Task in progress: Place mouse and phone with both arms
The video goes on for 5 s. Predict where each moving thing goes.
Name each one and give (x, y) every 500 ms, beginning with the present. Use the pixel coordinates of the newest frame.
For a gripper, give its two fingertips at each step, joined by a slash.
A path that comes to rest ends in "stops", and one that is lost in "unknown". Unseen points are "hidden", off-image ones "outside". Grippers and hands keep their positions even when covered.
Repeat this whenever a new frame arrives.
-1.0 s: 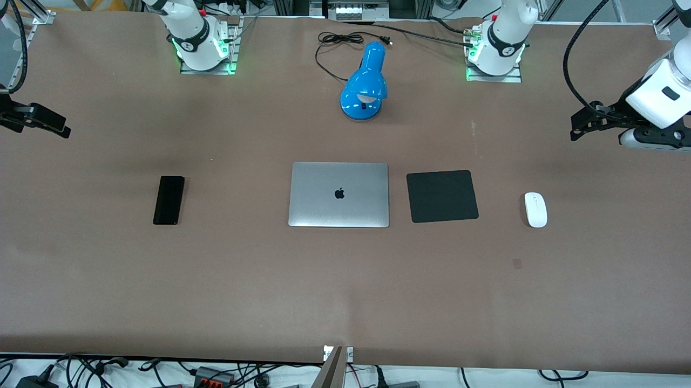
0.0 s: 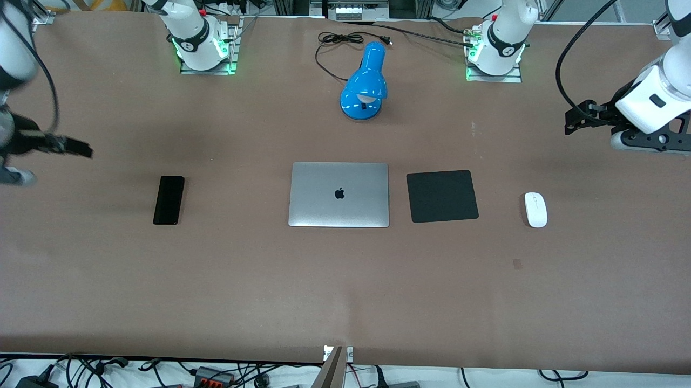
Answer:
black phone: (168, 199) (168, 199) (168, 199) (168, 199) (168, 199) (168, 200) (180, 201) (223, 204) (254, 197) stops
white computer mouse: (536, 209) (536, 209) (536, 209) (536, 209) (536, 209) (535, 210) (535, 211) (531, 207) (470, 194) (448, 192) (443, 192)
robot's left gripper: (566, 132)/(609, 135) (556, 158)/(593, 159) (548, 201)/(581, 201) (531, 211)/(560, 212) (522, 210)/(550, 212) (524, 210)/(542, 211) (526, 214)/(544, 215) (524, 208)/(544, 209) (456, 193)/(475, 193) (434, 191)/(452, 189) (433, 194)/(451, 191)
robot's right gripper: (52, 151)/(91, 155) (110, 190)/(141, 194) (141, 191)/(169, 194) (146, 192)/(173, 194) (152, 195)/(178, 197) (155, 197)/(182, 199) (160, 200)/(181, 202) (217, 202)/(239, 202) (243, 196)/(265, 196) (238, 201)/(265, 202) (148, 204)/(181, 212)

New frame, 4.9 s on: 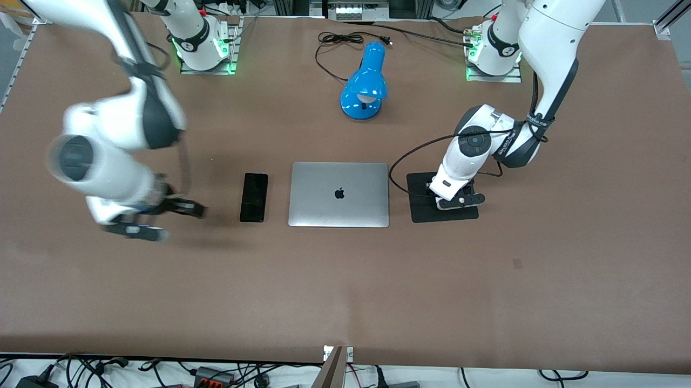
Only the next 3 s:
robot's left gripper: (433, 194)/(451, 191) (432, 197)/(460, 193) (471, 194)/(507, 193) (529, 156)/(573, 160) (583, 126)/(627, 130) (558, 131)/(600, 136) (559, 133)/(602, 138)
robot's right gripper: (168, 208)/(200, 215) (70, 168)/(107, 177) (16, 149)/(57, 160) (24, 146)/(68, 151) (18, 144)/(58, 149) stops

